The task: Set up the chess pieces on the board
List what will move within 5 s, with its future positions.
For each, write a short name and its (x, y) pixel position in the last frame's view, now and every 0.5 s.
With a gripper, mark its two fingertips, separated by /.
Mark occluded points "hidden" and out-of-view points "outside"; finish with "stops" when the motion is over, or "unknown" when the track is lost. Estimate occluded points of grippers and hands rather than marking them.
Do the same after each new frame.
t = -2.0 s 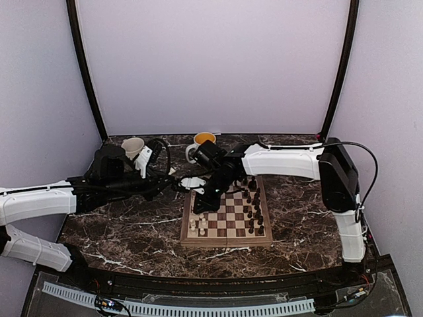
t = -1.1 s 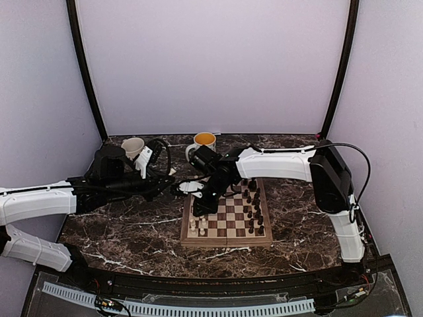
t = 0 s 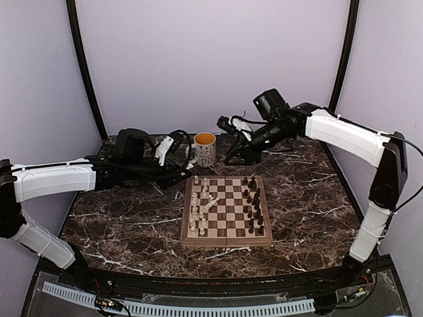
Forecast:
white chess piece: (189, 166) (202, 167) (204, 168) (202, 172) (205, 163) (206, 162) (206, 161) (206, 159) (206, 156) (199, 137) (195, 151)
robot's left gripper: (188, 173)/(190, 174) (201, 173)/(203, 175) (204, 174)/(205, 176) (198, 173)/(204, 180) (196, 166)/(203, 179) (201, 158)/(207, 171) (203, 159)/(207, 166) (204, 156)/(208, 162) (206, 155)/(208, 159) (196, 140)/(198, 143) (187, 146)/(189, 148)
robot's right gripper: (224, 164)/(226, 157) (210, 165)/(211, 161) (205, 167)/(205, 166) (205, 169)/(205, 170) (210, 160)/(209, 162) (211, 158)/(210, 160) (211, 158)/(209, 160) (211, 157)/(209, 159) (212, 156)/(209, 160) (225, 144)/(222, 148) (230, 134)/(232, 138)

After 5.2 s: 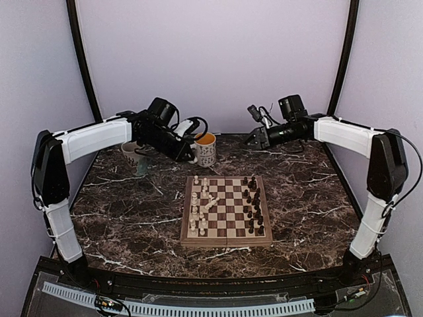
white chess piece: (194, 160) (195, 177) (196, 190) (195, 191) (195, 190) (195, 190) (195, 190) (195, 190) (195, 190) (195, 190) hidden
tall white chess piece: (210, 205) (210, 205) (210, 205) (210, 205) (210, 205) (210, 205) (210, 205) (209, 205) (212, 207) (217, 200) (219, 189)
white pawn: (211, 197) (211, 197) (211, 197) (211, 197) (211, 197) (211, 197) (211, 197) (212, 197) (216, 200) (222, 197) (223, 191)
white pawn: (215, 200) (215, 200) (215, 200) (215, 200) (215, 200) (215, 200) (215, 200) (215, 201) (217, 204) (223, 200) (225, 190)
robot's left gripper: (191, 157)/(193, 159) (192, 175)/(195, 177) (196, 189)/(198, 191) (194, 191)/(196, 194) (193, 187)/(198, 192) (187, 170)/(194, 177) (179, 170)/(186, 178) (182, 168)/(189, 177) (182, 167)/(189, 175) (190, 171)/(197, 178) (199, 183)/(206, 186)
robot's right gripper: (240, 145)/(244, 145) (251, 160)/(255, 157) (251, 161)/(255, 157) (251, 162)/(255, 159) (251, 163)/(255, 159) (236, 180)/(237, 174) (221, 202)/(222, 194) (219, 204)/(219, 197) (221, 205)/(221, 203) (229, 201)/(229, 199) (229, 191)/(229, 190)

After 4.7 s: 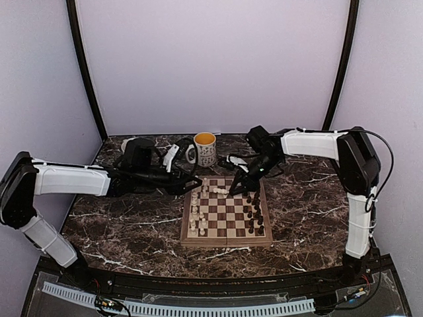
tall white chess piece: (219, 191) (219, 187) (219, 186) (212, 178) (207, 178) (202, 185) (197, 191) (195, 194) stops
white pawn: (225, 192) (222, 190) (221, 190) (223, 189) (224, 189) (224, 190) (224, 191) (224, 192) (224, 193) (221, 182) (217, 163)
white pawn: (226, 192) (224, 188) (223, 188) (224, 187) (224, 188) (224, 189) (225, 190) (225, 191) (224, 192) (222, 180) (219, 159)
robot's left gripper: (194, 178)/(201, 183) (205, 185)/(211, 187) (214, 184)/(216, 184) (211, 181)/(213, 181) (196, 159)/(198, 160) (194, 179)/(195, 180) (193, 182)/(195, 183) (195, 184)/(197, 185) (195, 182)/(199, 185) (186, 159)/(194, 165) (193, 163)/(199, 172)
robot's right gripper: (231, 194)/(231, 193) (228, 189)/(228, 188) (228, 189)/(228, 188) (229, 188)/(229, 187) (229, 191)/(229, 189) (229, 192)/(229, 190) (229, 193)/(229, 191) (229, 193)/(229, 191) (229, 194)/(229, 193) (227, 188)/(227, 187) (224, 157)/(223, 156)

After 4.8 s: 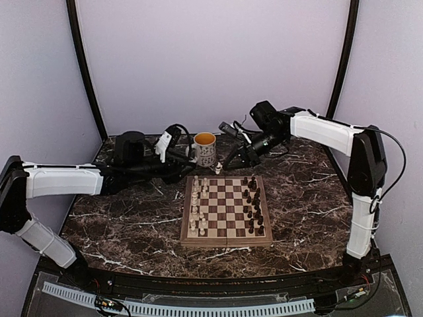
white pawn: (218, 170) (216, 160) (214, 190) (212, 214) (212, 217) (212, 217) (210, 217) (213, 215) (211, 209) (210, 207) hidden
white pawn: (219, 166) (218, 156) (218, 190) (218, 216) (219, 217) (218, 217) (215, 218) (217, 211) (218, 200) (217, 196) hidden
robot's left gripper: (187, 159)/(195, 166) (209, 159)/(214, 169) (218, 154)/(221, 162) (216, 152)/(222, 160) (195, 152)/(202, 160) (163, 158)/(175, 165) (161, 163)/(173, 170) (164, 167)/(175, 173) (190, 189)/(197, 200) (204, 188)/(210, 204) (221, 188)/(223, 206)
robot's right gripper: (224, 168)/(224, 167) (223, 154)/(222, 153) (223, 152)/(222, 151) (223, 153)/(222, 153) (232, 179)/(233, 175) (219, 219)/(220, 212) (219, 220)/(219, 215) (220, 218)/(221, 215) (219, 198)/(220, 197) stops

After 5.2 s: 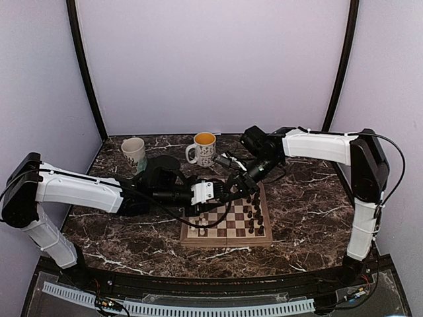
white pawn: hidden hidden hidden hidden (216, 164) (215, 164) (214, 163) (206, 190) stops
robot's left gripper: (221, 191)/(223, 205) (219, 197)/(219, 203) (213, 181)/(216, 186) (212, 163)/(215, 167) (212, 164)/(216, 167) (212, 163)/(216, 166) (191, 153)/(206, 164) (141, 126)/(159, 132) (142, 134)/(159, 141) (145, 137)/(162, 145) (146, 138)/(163, 146)
robot's right gripper: (221, 202)/(221, 201) (222, 204)/(221, 203) (227, 174)/(227, 172) (219, 158)/(220, 159) (217, 160)/(216, 162) (216, 163)/(216, 164) (216, 157)/(217, 157) (208, 191)/(209, 190) (210, 196)/(211, 194) (216, 199)/(218, 195) (214, 203)/(217, 196)

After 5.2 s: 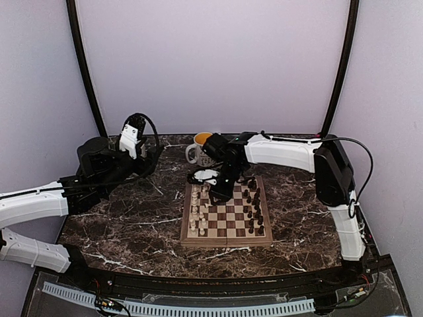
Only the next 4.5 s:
robot's left gripper: (146, 138)/(163, 146) (146, 138)/(163, 146) (147, 138)/(163, 146) (147, 138)/(163, 146) (147, 138)/(163, 146) (147, 138)/(163, 146) (147, 138)/(163, 147) (147, 138)/(163, 147) (155, 142)/(170, 153) (191, 182)/(196, 199)
robot's right gripper: (213, 204)/(216, 197) (213, 201)/(215, 196) (216, 199)/(217, 194) (217, 197)/(219, 191) (214, 197)/(216, 190) (209, 204)/(211, 197) (209, 208)/(210, 202) (209, 208)/(209, 204) (214, 209)/(215, 207) (216, 202)/(216, 200)

